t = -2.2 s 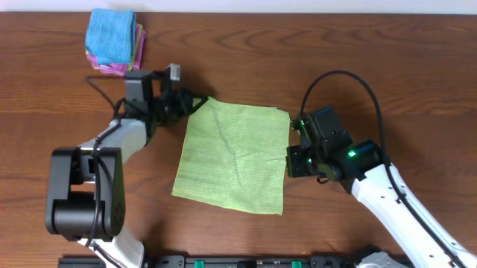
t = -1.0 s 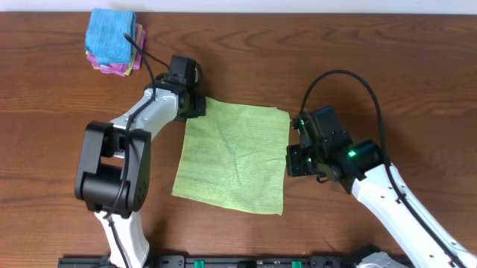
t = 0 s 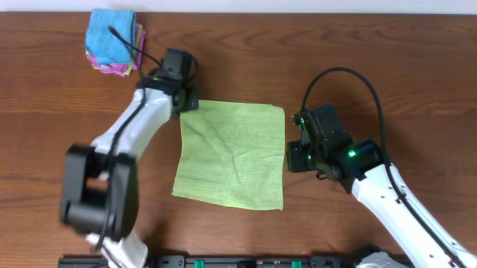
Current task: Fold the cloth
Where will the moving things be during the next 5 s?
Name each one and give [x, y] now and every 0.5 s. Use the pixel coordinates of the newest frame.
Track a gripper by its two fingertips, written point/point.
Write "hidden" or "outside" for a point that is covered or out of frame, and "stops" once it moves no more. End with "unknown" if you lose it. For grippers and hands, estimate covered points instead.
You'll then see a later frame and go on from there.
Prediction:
robot's left gripper: [183, 99]/[184, 99] [152, 143]/[153, 143] [165, 185]/[171, 182] [167, 188]/[178, 184] [172, 185]/[182, 181] [174, 185]/[182, 182] [177, 187]/[178, 187] [183, 178]/[183, 178] [172, 178]/[183, 172] [176, 191]/[189, 187] [180, 192]/[189, 188]
robot's right gripper: [294, 154]/[294, 154] [305, 164]/[305, 164] [286, 212]/[286, 212] [281, 209]/[293, 209] [280, 204]/[292, 206] [272, 202]/[281, 204] [277, 202]/[277, 202] [268, 190]/[268, 190] [267, 178]/[267, 178] stops

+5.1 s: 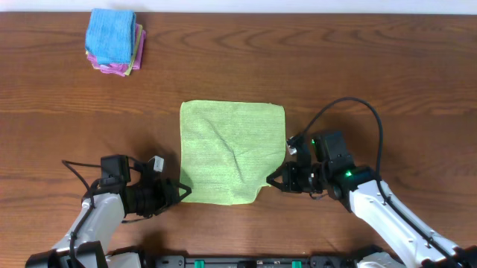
green cloth: [231, 151] [231, 151] [231, 151] [232, 147] [233, 137] [230, 129] [231, 123] [232, 116] stops
robot's left gripper: [180, 193]/[189, 188] [180, 193]/[189, 187] [182, 190]/[187, 187] [184, 188]/[184, 188] [178, 135]/[178, 135] [178, 121]/[178, 121] [189, 81]/[189, 81] [187, 86]/[187, 85] [179, 104]/[180, 104] [172, 118]/[183, 110] [173, 92]/[173, 92]
robot's right gripper: [268, 180]/[268, 180] [268, 180]/[268, 180] [268, 180]/[268, 180] [268, 180]/[268, 180] [270, 168]/[270, 168] [277, 137]/[277, 137] [288, 101]/[288, 101] [282, 101]/[282, 101] [281, 121]/[281, 121] [276, 120]/[286, 126] [289, 94]/[289, 94]

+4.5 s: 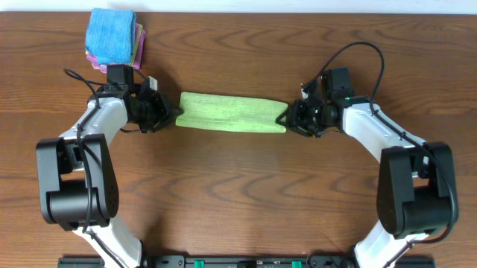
green cloth: [232, 113] [232, 113] [232, 115] [232, 117] [232, 119] [232, 120] [232, 121] [232, 122] [232, 123] [236, 124] [270, 115]
robot's left gripper: [172, 118]/[183, 110] [173, 92]/[173, 92] [193, 95]/[193, 95] [193, 106]/[193, 106] [191, 118]/[191, 118] [191, 119]/[191, 119] [191, 120]/[191, 120] [190, 121]/[191, 121] [190, 121]/[191, 121] [181, 122]/[182, 122] [160, 107]/[161, 107]
robot's right gripper: [276, 120]/[286, 126] [289, 94]/[289, 94] [283, 108]/[283, 108] [280, 118]/[280, 118] [278, 113]/[278, 113] [308, 81]/[330, 84] [302, 106]/[313, 113] [280, 105]/[292, 111] [269, 112]/[279, 119] [274, 117]/[274, 117] [300, 106]/[300, 106]

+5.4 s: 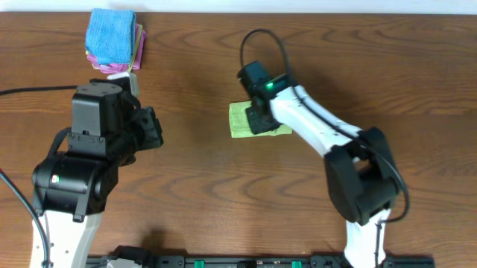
green cloth: [260, 118] [249, 112] [242, 108] [242, 108] [242, 108] [241, 108] [239, 110] [235, 114] [194, 74] [98, 10] [101, 14]
robot's left gripper: [153, 117]/[153, 117] [156, 124]/[157, 124] [152, 121]/[157, 121] [180, 115]/[208, 111] [206, 121]/[226, 111] [212, 117]/[229, 106] [213, 116]/[230, 105] [220, 121]/[221, 121] [185, 56]/[185, 55] [86, 8]/[86, 7] [92, 21]/[92, 21]
robot's right gripper: [264, 125]/[264, 125] [254, 117]/[254, 117] [206, 115]/[229, 110] [291, 70]/[291, 70] [281, 92]/[281, 92] [277, 93]/[277, 93] [256, 98]/[256, 98] [249, 101]/[249, 101] [278, 87]/[278, 87] [284, 81]/[284, 81] [280, 85]/[280, 85]

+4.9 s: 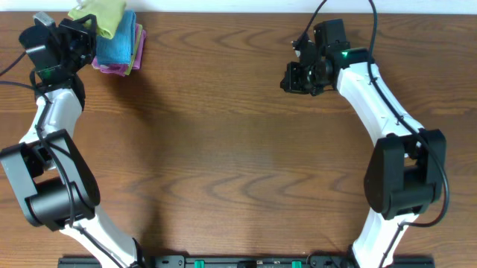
green cloth: [100, 13] [107, 19] [113, 25] [108, 28] stops
robot's left gripper: [93, 22]/[93, 21] [104, 23]/[104, 23] [108, 38]/[108, 14] [87, 45]/[81, 19] [71, 71]/[61, 44] [88, 92]/[110, 73] [130, 101]/[170, 105] [148, 166]/[187, 176] [150, 175]/[187, 180] [142, 172]/[180, 177] [119, 169]/[159, 173]
robot's right gripper: [281, 84]/[281, 84] [275, 86]/[275, 86] [272, 89]/[272, 89] [272, 88]/[272, 88] [272, 88]/[272, 88] [295, 83]/[297, 83] [321, 133]/[360, 125] [336, 204]/[376, 191] [329, 211]/[370, 196] stops

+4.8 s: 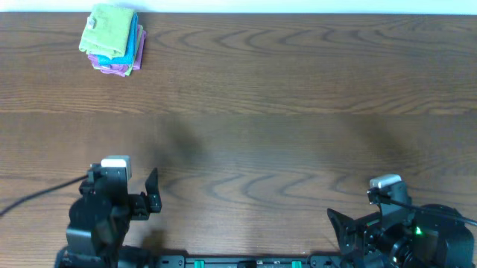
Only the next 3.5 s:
robot's left gripper: [115, 167]/[156, 170] [133, 169]/[169, 174] [137, 166]/[172, 173] stops
robot's right gripper: [329, 211]/[370, 196] [329, 211]/[370, 196] [329, 211]/[370, 196] [329, 211]/[370, 196] [345, 183]/[394, 172] [331, 181]/[371, 174] [325, 187]/[363, 181] [324, 187]/[363, 181]

